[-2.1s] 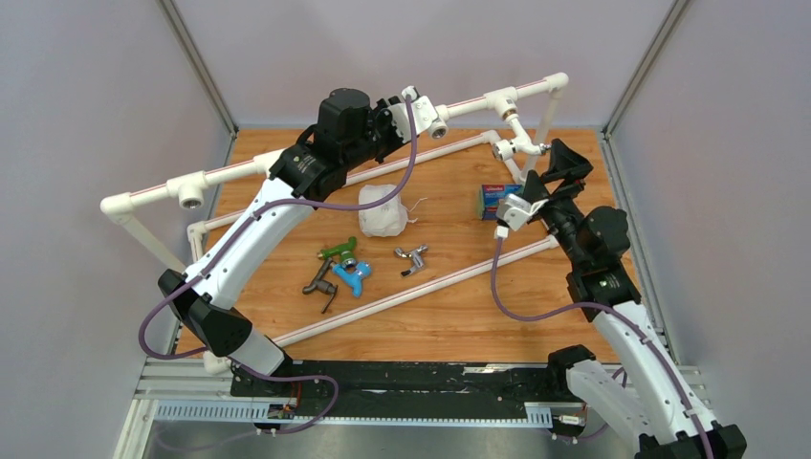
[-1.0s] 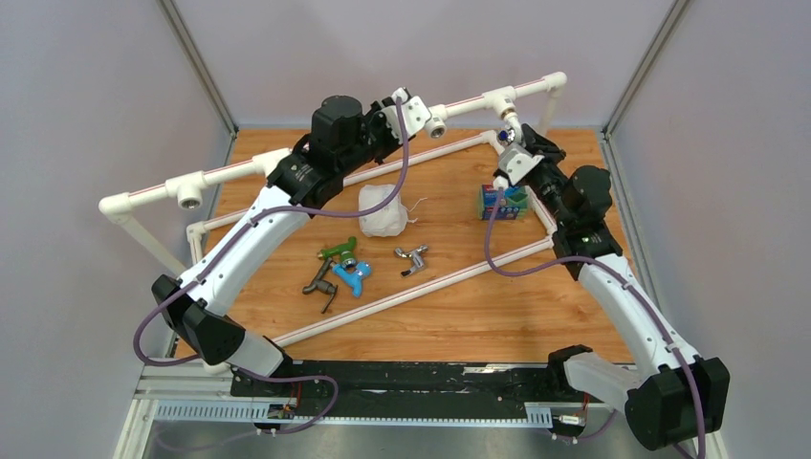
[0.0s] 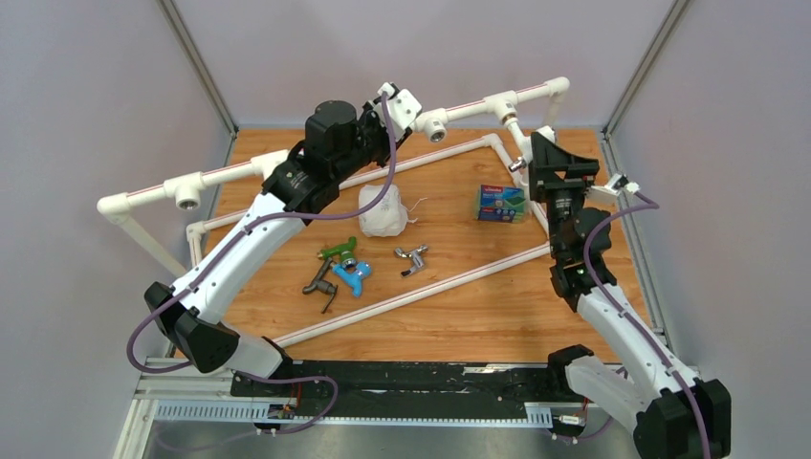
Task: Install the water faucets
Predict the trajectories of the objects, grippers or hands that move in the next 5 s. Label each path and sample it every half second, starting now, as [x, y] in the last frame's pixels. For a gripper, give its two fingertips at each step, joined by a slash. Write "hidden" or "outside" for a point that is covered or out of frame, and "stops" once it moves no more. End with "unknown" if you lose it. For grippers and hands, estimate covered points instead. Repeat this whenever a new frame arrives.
robot's left gripper: [395, 121]/[405, 132] [394, 120]/[401, 126] [395, 121]/[398, 124] [397, 122]/[397, 122] [399, 133]/[399, 133] [372, 126]/[400, 145] [285, 179]/[319, 188] [265, 238]/[298, 239] [254, 240]/[291, 237] [246, 242]/[284, 236] [246, 242]/[283, 236]
robot's right gripper: [535, 133]/[532, 155] [540, 165]/[578, 172] [537, 172]/[568, 142] [531, 147]/[536, 124] [510, 142]/[520, 136] [514, 137]/[514, 142] [543, 152]/[544, 172] [525, 176]/[572, 154] [528, 161]/[540, 133] [513, 144]/[517, 127] [510, 134]/[521, 130]

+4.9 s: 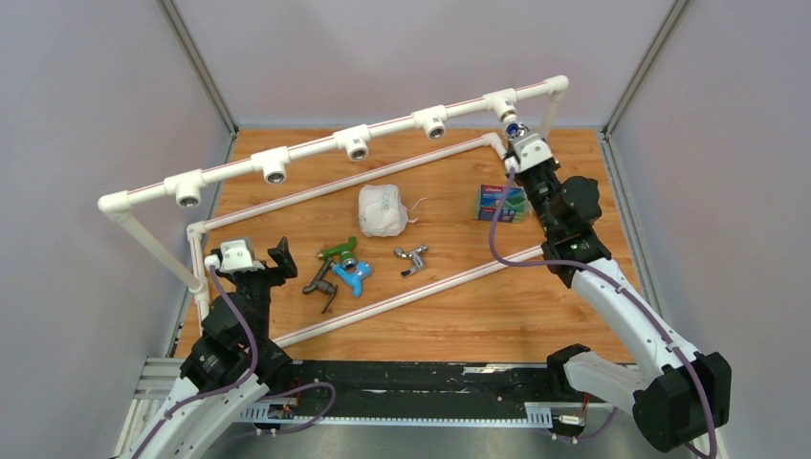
robot's right gripper: [510, 135]/[520, 129] [524, 125]/[524, 132] [551, 135]/[550, 154] [528, 164]/[577, 144] [520, 161]/[542, 131] [515, 135]/[524, 127] [513, 130]/[518, 134] [538, 125]/[527, 137] [565, 135]/[572, 149] [528, 154]/[577, 126] [511, 166]/[533, 130]

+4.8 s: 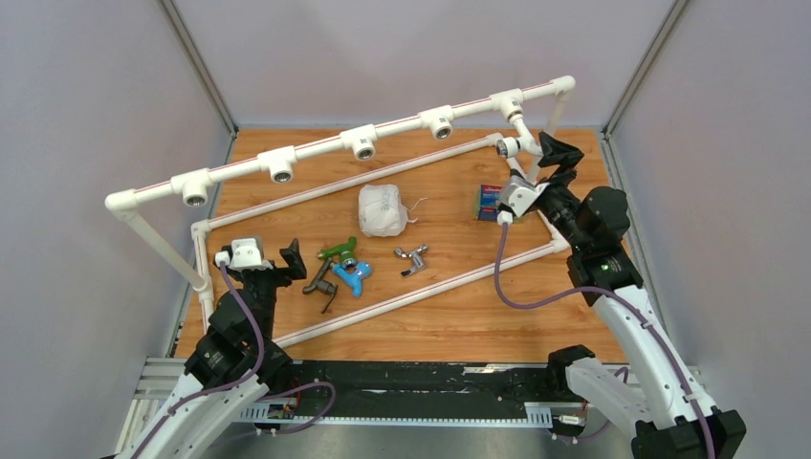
robot's right gripper: [513, 168]/[539, 133] [511, 152]/[527, 123] [507, 131]/[518, 124] [514, 123]/[516, 129] [550, 128]/[571, 141] [557, 143]/[601, 114] [538, 149]/[548, 117] [527, 134]/[533, 116] [510, 135]/[520, 135] [525, 120]/[519, 133] [546, 129]/[547, 149]

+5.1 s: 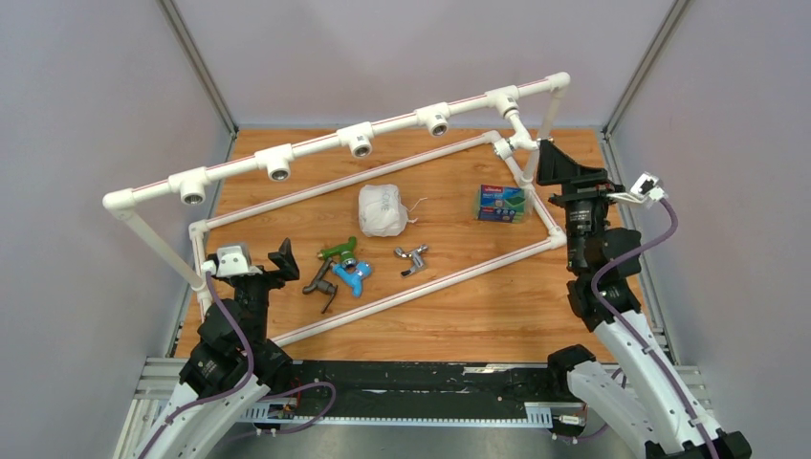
robot's right gripper: [543, 141]/[561, 155] [529, 154]/[575, 126] [526, 151]/[534, 121] [516, 151]/[516, 121] [537, 165]/[538, 135] [526, 165]/[521, 135] [515, 147]/[517, 127] [505, 129]/[515, 126] [518, 127]/[518, 134] [525, 144]/[563, 148] [530, 160]/[564, 131]

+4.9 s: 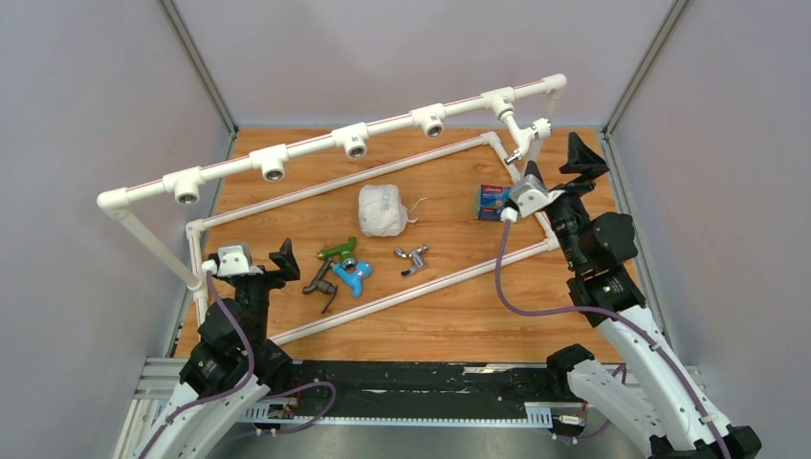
robot's right gripper: [531, 160]/[569, 133] [520, 151]/[528, 123] [515, 131]/[524, 123] [540, 119]/[551, 127] [531, 111]/[534, 121] [542, 137]/[595, 132] [524, 191]/[567, 188] [478, 227]/[509, 228] [461, 236]/[490, 236] [466, 232]/[497, 232] [492, 219]/[526, 222]

